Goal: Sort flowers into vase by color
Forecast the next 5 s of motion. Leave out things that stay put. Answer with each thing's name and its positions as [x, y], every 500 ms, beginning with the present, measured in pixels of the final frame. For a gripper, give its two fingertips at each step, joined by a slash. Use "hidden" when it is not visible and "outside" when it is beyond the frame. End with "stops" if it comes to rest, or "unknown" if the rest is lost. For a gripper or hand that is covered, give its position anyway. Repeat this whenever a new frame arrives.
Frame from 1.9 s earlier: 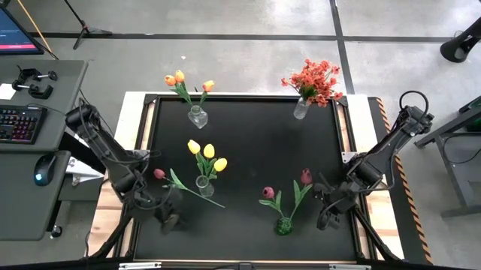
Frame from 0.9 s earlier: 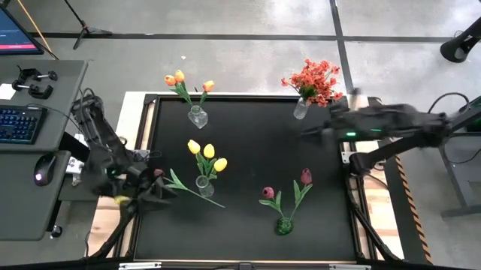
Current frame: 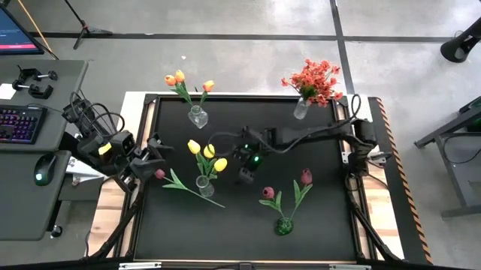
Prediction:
left gripper: [166, 161]/[174, 148] [150, 146]/[156, 133] [149, 145]/[156, 132] [147, 143]/[155, 131] [145, 142]/[153, 130] [144, 141]/[152, 129] [144, 141]/[152, 129] [144, 140]/[151, 128] [144, 140]/[151, 128] [142, 137]/[149, 124] [139, 132]/[146, 120]
right gripper: [233, 154]/[234, 148] [228, 178]/[228, 170] [225, 195]/[225, 184] [224, 200]/[222, 189] [223, 207]/[220, 194] [222, 213]/[217, 197] [222, 214]/[214, 198] [224, 211]/[217, 198] [224, 210]/[220, 199] [224, 206]/[222, 200] [224, 202]/[222, 198]

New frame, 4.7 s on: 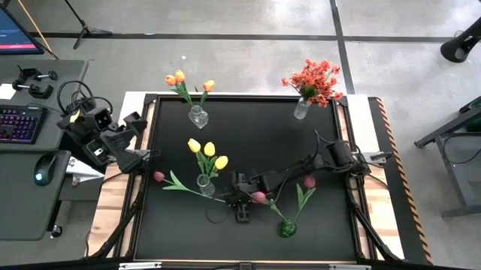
dark pink tulip: [183, 187] [183, 187] [182, 187] [182, 188] [182, 190] [182, 194] [182, 194] [182, 194] [182, 194] [183, 194] [187, 198]
dark pink tulip: [271, 207] [274, 207] [276, 207] [275, 208] [277, 207] [276, 204] [269, 197] [260, 206] [256, 208] [255, 211] [256, 204]
left gripper: [141, 135]/[148, 122] [138, 131]/[145, 118] [136, 127]/[143, 115] [137, 127]/[144, 114] [137, 126]/[144, 114] [136, 124]/[143, 111] [133, 118]/[140, 105] stops
right gripper: [225, 203]/[222, 200] [223, 202]/[222, 197] [222, 201]/[220, 195] [220, 205]/[218, 198] [221, 207]/[220, 200] [220, 203]/[218, 196] [211, 199]/[210, 191] [208, 204]/[207, 195] [208, 204]/[207, 196] [208, 201]/[208, 198] [213, 197]/[213, 194]

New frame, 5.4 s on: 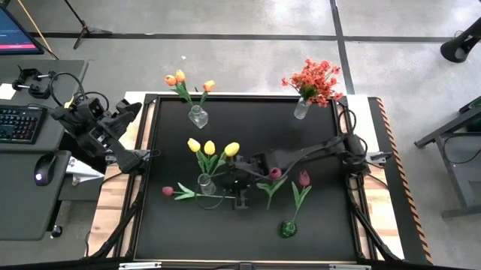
dark pink tulip: [272, 185] [285, 175] [287, 164] [289, 155] [296, 151] [304, 148] [308, 141] [306, 165] [314, 193] [316, 200] [316, 200]
yellow tulip: [222, 160] [230, 151] [216, 149] [202, 147] [203, 142] [204, 136] stops
left gripper: [135, 117]/[142, 104] [162, 136]/[163, 123] [201, 163]/[197, 148] [240, 187]/[231, 171] [258, 191]/[248, 176] [277, 195]/[266, 182] [280, 187]/[276, 183] [290, 183]/[286, 170] [258, 194]/[255, 179] [213, 222]/[212, 206] [176, 241]/[175, 226]
right gripper: [221, 182]/[221, 176] [234, 176]/[234, 168] [234, 163]/[234, 155] [231, 151]/[232, 143] [234, 146]/[235, 138] [236, 141]/[237, 133] [229, 132]/[230, 125] [215, 127]/[216, 124] [237, 101]/[237, 99] [261, 110]/[262, 107] [277, 129]/[279, 124]

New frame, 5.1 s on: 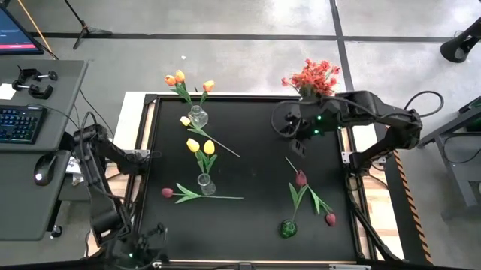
dark pink tulip: [192, 194] [192, 194] [192, 194] [192, 194] [192, 194] [193, 195] [196, 201] [193, 204] [209, 144] [254, 126] [254, 131]
left gripper: [168, 245]/[168, 229] [167, 234]/[170, 220] [170, 213]/[173, 200] [174, 187]/[175, 175] [173, 180]/[174, 169] [171, 175]/[172, 165] [166, 167]/[167, 156] [160, 152]/[159, 138] [165, 147]/[164, 133] [200, 157]/[200, 145] [234, 157]/[235, 145]
right gripper: [280, 133]/[282, 127] [247, 172]/[248, 164] [223, 199]/[222, 188] [214, 203]/[213, 193] [212, 199]/[211, 194] [211, 198]/[211, 195] [216, 199]/[216, 196] [225, 192]/[225, 189] [243, 150]/[243, 147] [271, 148]/[271, 145] [264, 163]/[264, 160]

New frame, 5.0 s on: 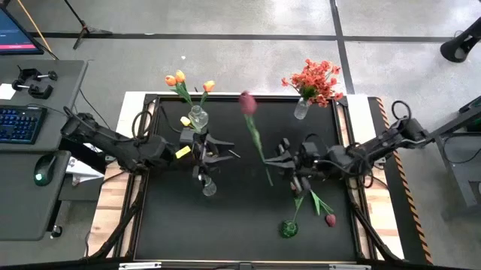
dark pink tulip: [254, 131] [232, 133] [226, 130] [226, 124] [230, 123] [266, 137] [272, 138] [279, 136] [303, 143] [304, 193] [303, 191]
left gripper: [234, 157]/[235, 145] [241, 159]/[241, 144] [239, 153]/[243, 137] [240, 143]/[240, 138] [240, 140]/[240, 137] [266, 154]/[266, 151] [271, 155]/[271, 152] [266, 155]/[266, 150] [242, 160]/[243, 147] [237, 163]/[237, 151] [236, 159]/[237, 147]
right gripper: [264, 163]/[264, 160] [247, 163]/[247, 160] [241, 159]/[241, 157] [241, 158]/[241, 155] [262, 151]/[265, 139] [265, 153]/[269, 136] [269, 153]/[272, 140] [276, 149]/[277, 144] [297, 155]/[297, 152] [302, 206]/[301, 203] [301, 202]/[300, 199]

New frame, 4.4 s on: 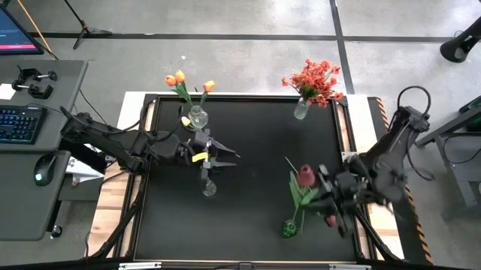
dark pink tulip: [304, 193] [303, 192] [301, 191] [298, 197] [293, 200] [286, 203] stops
left gripper: [237, 164]/[238, 152] [236, 160]/[237, 148] [236, 156]/[237, 144] [237, 155]/[238, 143] [236, 156]/[237, 144] [227, 152]/[226, 140] [208, 143]/[207, 130] [196, 135]/[196, 123] [191, 128]/[190, 116] [197, 128]/[195, 116] [197, 128]/[195, 116]
right gripper: [302, 207]/[301, 204] [301, 202]/[301, 200] [300, 198]/[300, 195] [296, 206]/[296, 203] [303, 212]/[305, 197] [318, 211]/[318, 195] [324, 209]/[321, 194] [316, 206]/[312, 193] [311, 200]/[307, 188] [310, 195]/[305, 184] [309, 193]/[303, 182]

